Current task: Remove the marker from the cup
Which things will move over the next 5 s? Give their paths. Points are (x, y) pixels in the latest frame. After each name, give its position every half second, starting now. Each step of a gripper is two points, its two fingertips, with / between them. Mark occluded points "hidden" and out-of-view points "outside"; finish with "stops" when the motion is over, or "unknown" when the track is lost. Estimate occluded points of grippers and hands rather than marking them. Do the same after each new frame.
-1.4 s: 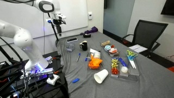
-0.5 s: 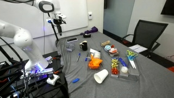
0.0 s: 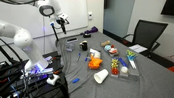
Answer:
gripper: (66, 33)/(65, 29) (72, 33)/(71, 29) (77, 37)/(76, 33) (76, 41)/(77, 36) (77, 40)/(77, 35) (78, 41)/(78, 36) (78, 41)/(78, 36) (78, 41)/(79, 36) (79, 40)/(80, 35) (81, 41)/(82, 36) (80, 45)/(81, 40)

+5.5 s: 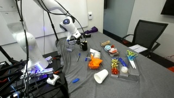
gripper: (81, 45)/(82, 39) (82, 46)/(83, 41) (82, 48)/(83, 43) (82, 48)/(83, 43) (82, 48)/(83, 43) (82, 48)/(83, 43) (82, 48)/(83, 42) (82, 47)/(83, 42) (81, 48)/(82, 42) stops

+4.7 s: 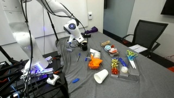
gripper: (81, 47)/(82, 41) (81, 46)/(82, 41) (81, 46)/(82, 41) (81, 45)/(82, 42) (82, 44)/(82, 43) (82, 44)/(82, 44) (83, 44)/(83, 43) (85, 44)/(85, 40) (84, 46)/(85, 40) (84, 46)/(85, 41) (85, 46)/(86, 43)

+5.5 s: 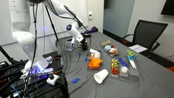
white marker with black cap: (83, 45) (83, 45) (84, 45) (84, 44) (84, 42) (82, 44) (80, 47) (79, 49) (80, 52) (81, 56) (83, 59)
gripper: (86, 45)/(86, 44) (86, 45)/(86, 44) (85, 45)/(85, 44) (87, 43)/(87, 42) (86, 39)/(87, 38) (85, 42)/(84, 41) (83, 45)/(83, 44) (82, 46)/(82, 46) (82, 50)/(82, 50) (83, 53)/(83, 53) (85, 55)/(83, 55)

